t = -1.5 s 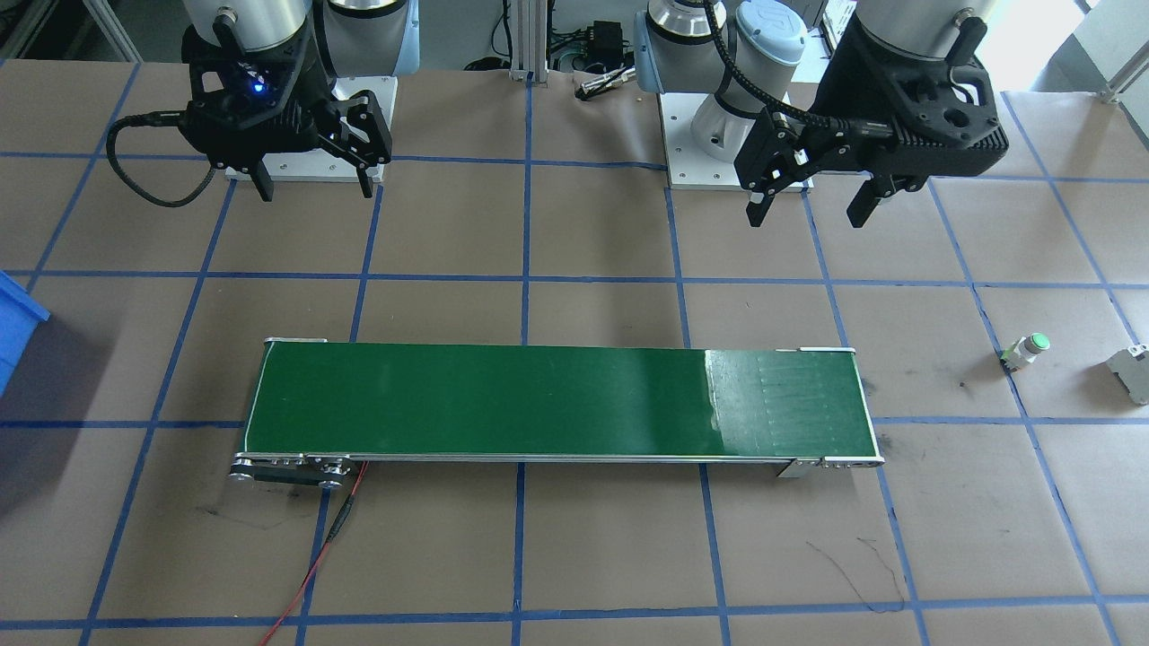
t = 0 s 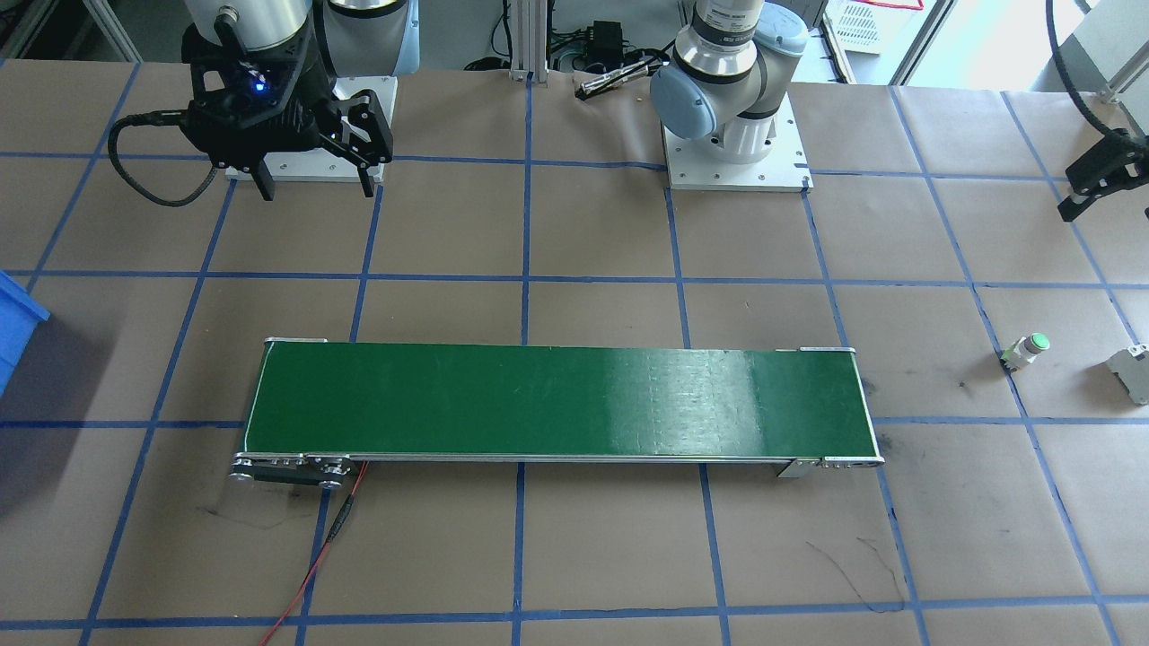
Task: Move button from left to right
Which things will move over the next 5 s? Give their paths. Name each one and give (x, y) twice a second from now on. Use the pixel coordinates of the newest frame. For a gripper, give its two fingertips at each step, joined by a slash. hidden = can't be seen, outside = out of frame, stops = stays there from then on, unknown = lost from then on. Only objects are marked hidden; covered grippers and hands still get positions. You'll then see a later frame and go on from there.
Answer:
right gripper: (1066, 219)/(1147, 221) (1079, 249)/(1147, 264) (1092, 280)/(1147, 307) (1091, 303)/(1139, 341) (1058, 310)/(1106, 353) (1025, 317)/(1074, 366) (1014, 321)/(1062, 371) (1007, 325)/(1054, 375) (1001, 330)/(1046, 378) (1001, 337)/(1037, 375) (1000, 345)/(1028, 374)

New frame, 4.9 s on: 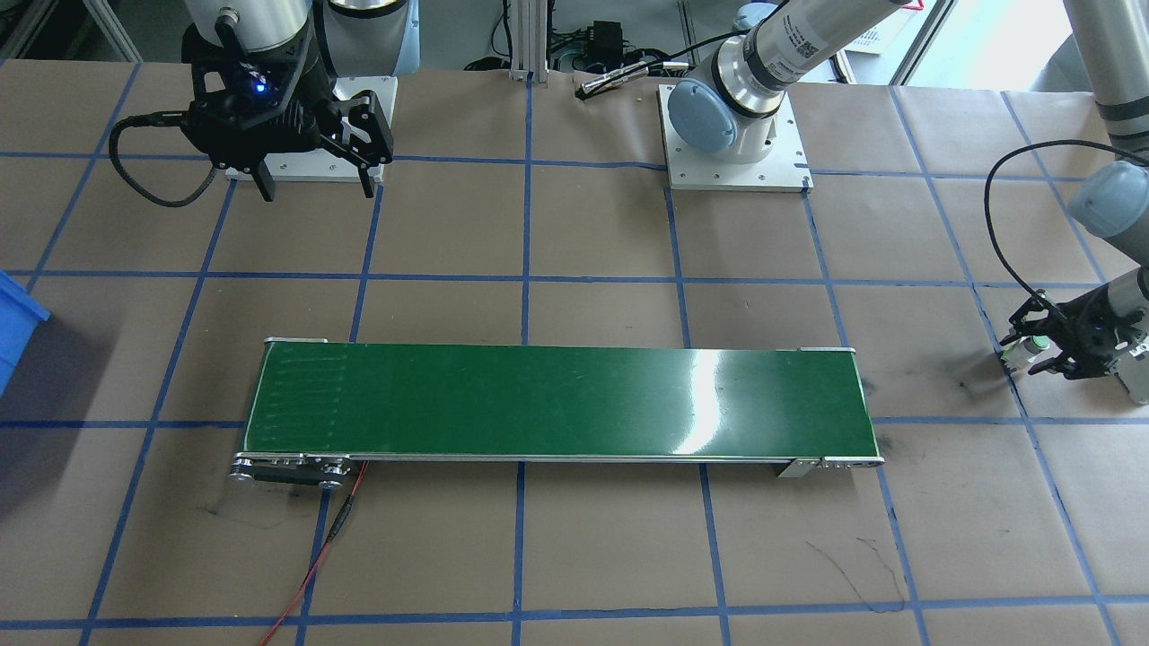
green push button with white base: (1025, 352) (1012, 365) (998, 378) (982, 391) (918, 388) (854, 384) (812, 382) (810, 381) (803, 379) (793, 379) (764, 379)
right gripper: (1002, 343)/(1031, 371) (990, 356)/(1014, 386) (977, 370)/(998, 401) (963, 382)/(979, 414) (902, 377)/(914, 410) (842, 371)/(849, 405) (802, 368)/(806, 402) (799, 367)/(804, 401) (793, 366)/(798, 398) (786, 364)/(792, 398) (786, 364)/(796, 407)

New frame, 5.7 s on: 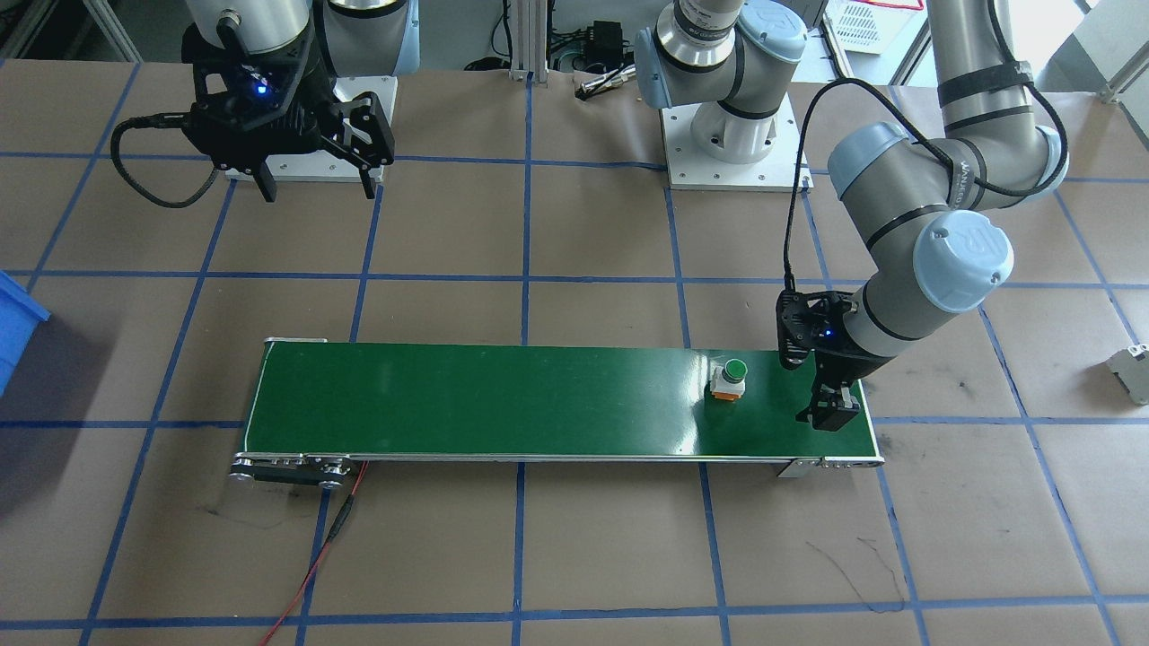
green push button with white base: (727, 379) (691, 379) (656, 379) (617, 378) (575, 378) (534, 377) (486, 376) (439, 375) (395, 375) (352, 375) (324, 373)
left gripper: (271, 201)/(372, 197) (264, 261)/(364, 254) (256, 321)/(356, 311) (254, 354)/(349, 342) (255, 364)/(344, 350) (256, 374)/(340, 357) (260, 379)/(339, 363) (270, 380)/(347, 368) (284, 383)/(359, 373) (297, 386)/(370, 378) (298, 386)/(354, 384)
right gripper: (786, 364)/(801, 418) (791, 366)/(818, 425) (795, 369)/(836, 431) (783, 345)/(840, 399) (757, 299)/(832, 334) (731, 254)/(824, 269) (711, 198)/(814, 207) (706, 173)/(811, 183) stops

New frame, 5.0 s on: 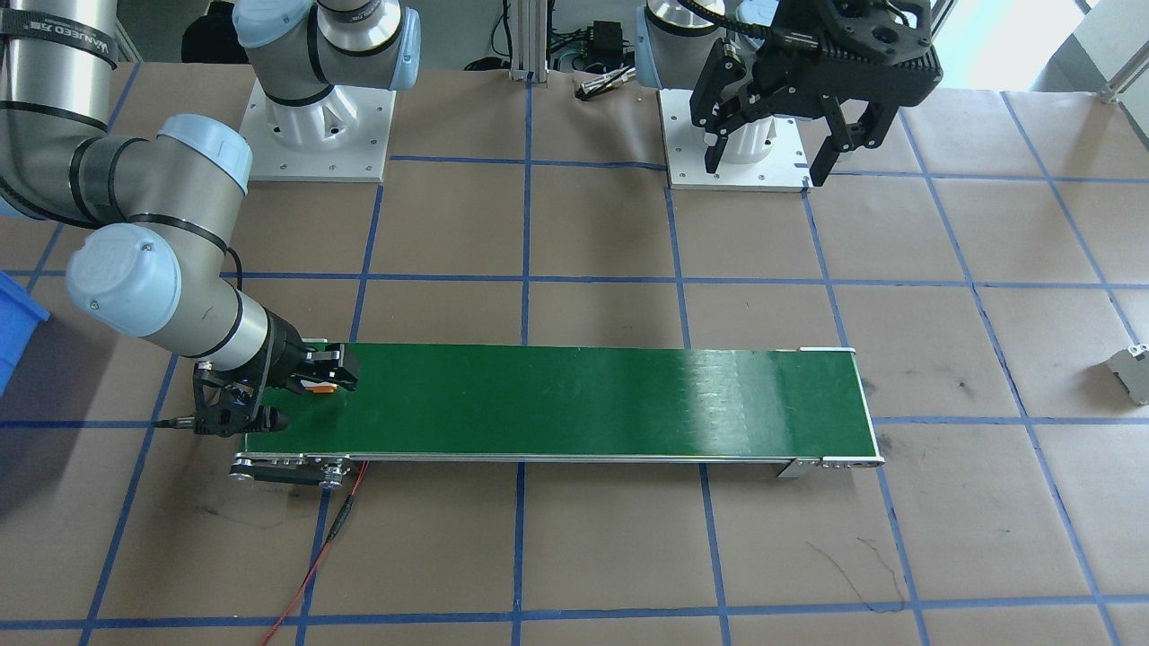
green push button with white base: (321, 373) (285, 376) (248, 379) (223, 380) hidden hidden hidden hidden hidden hidden hidden
left gripper: (298, 386)/(352, 384) (262, 388)/(316, 385) (226, 391)/(280, 385) (201, 393)/(255, 386) outside outside outside outside outside outside (14, 242)/(64, 230)

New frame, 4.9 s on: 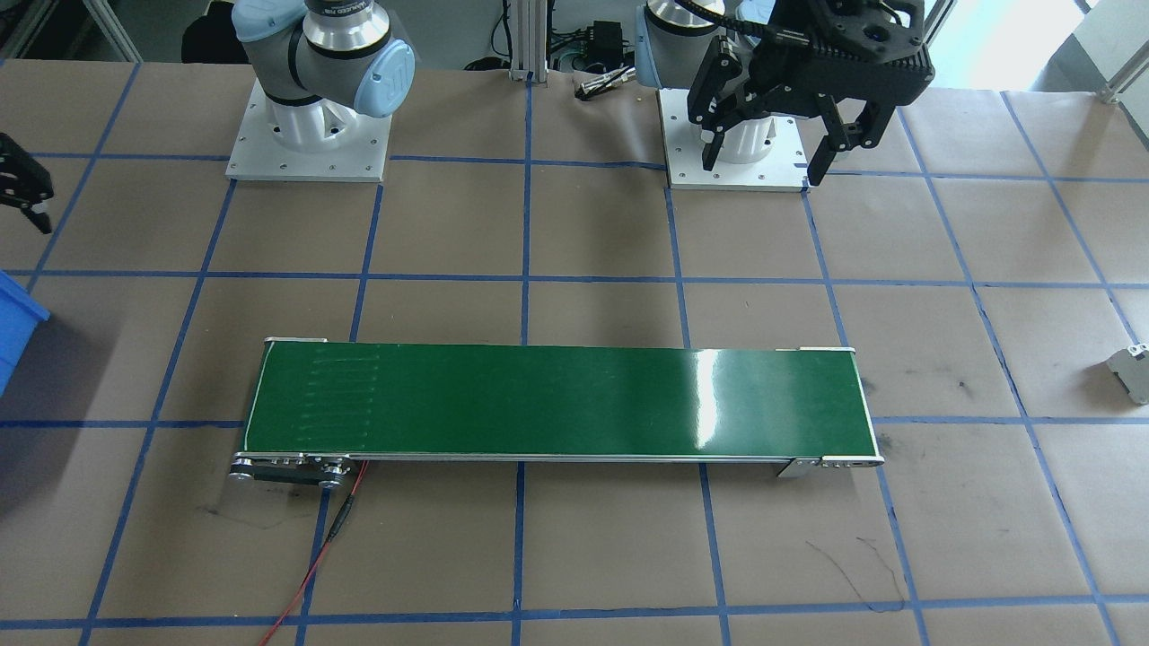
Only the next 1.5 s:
left gripper: (0, 244)/(47, 231) (86, 234)/(153, 225) (171, 224)/(259, 218) (232, 217)/(334, 214)

